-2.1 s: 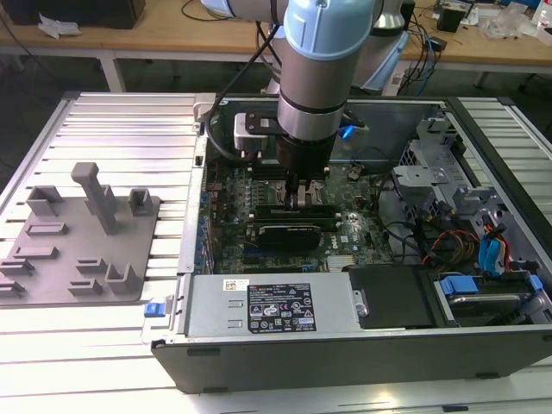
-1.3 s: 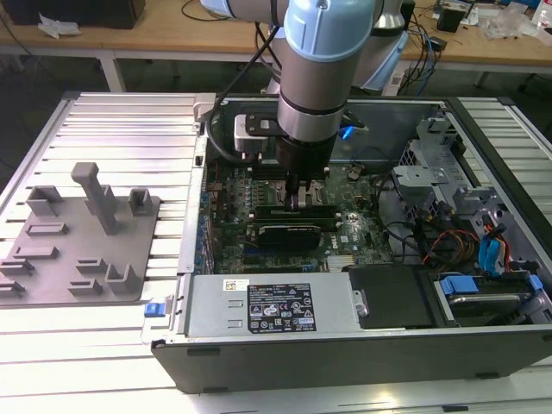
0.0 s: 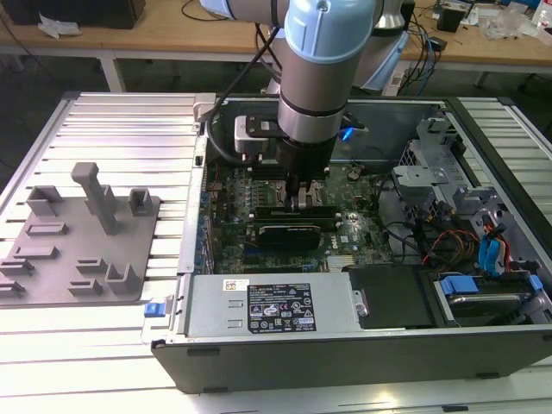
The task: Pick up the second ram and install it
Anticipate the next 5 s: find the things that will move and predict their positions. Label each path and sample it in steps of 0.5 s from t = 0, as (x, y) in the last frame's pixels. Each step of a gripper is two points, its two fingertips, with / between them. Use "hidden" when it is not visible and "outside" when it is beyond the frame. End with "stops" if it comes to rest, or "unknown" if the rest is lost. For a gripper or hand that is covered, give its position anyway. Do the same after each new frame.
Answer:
gripper: (288, 220)/(288, 220) (288, 220)/(288, 220) (288, 221)/(288, 221) (288, 222)/(288, 222) (288, 223)/(288, 223) (287, 221)/(288, 224) (289, 211)/(289, 215) (290, 210)/(290, 214) (301, 210)/(301, 214) stops

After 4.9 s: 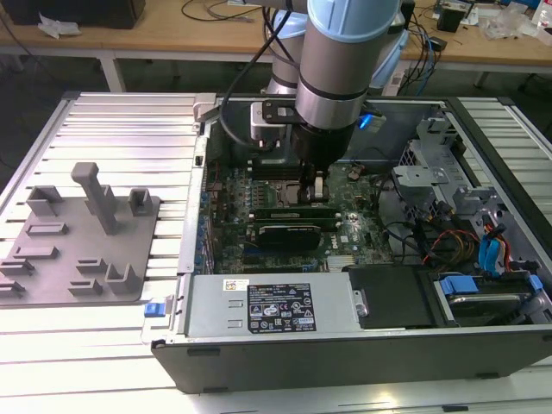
gripper: (301, 212)/(301, 212) (301, 212)/(301, 212) (301, 212)/(301, 212) (312, 212)/(312, 212) (324, 212)/(324, 212) (326, 214)/(326, 214) (325, 214)/(325, 214) (325, 213)/(325, 213) (328, 215)/(328, 215) stops

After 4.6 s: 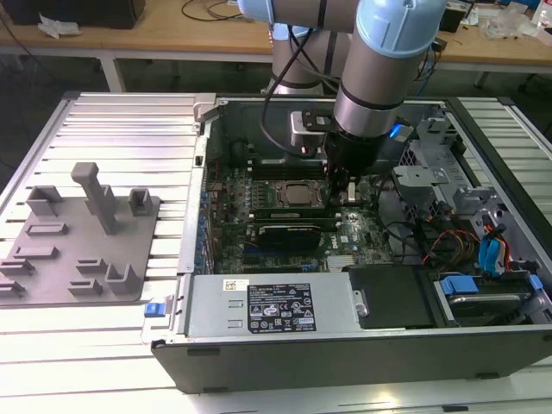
gripper: (328, 217)/(328, 217) (327, 218)/(327, 218) (327, 218)/(327, 218) (329, 210)/(329, 210) (327, 210)/(327, 210) (312, 211)/(312, 211) (290, 211)/(290, 211) (286, 212)/(286, 212) (283, 215)/(283, 215) (281, 218)/(281, 218) (281, 219)/(281, 219)

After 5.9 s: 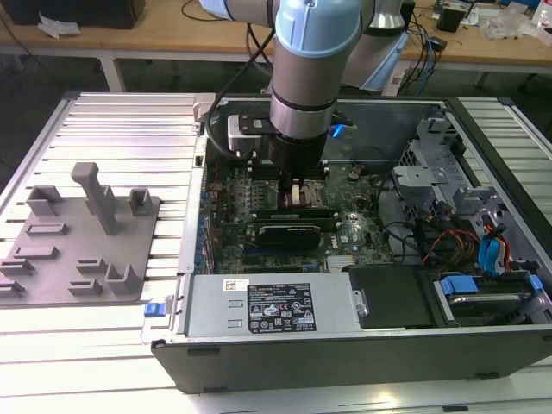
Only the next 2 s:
gripper: (281, 220)/(281, 220) (281, 216)/(281, 216) (283, 208)/(283, 208) (296, 207)/(296, 207) (299, 207)/(299, 207)

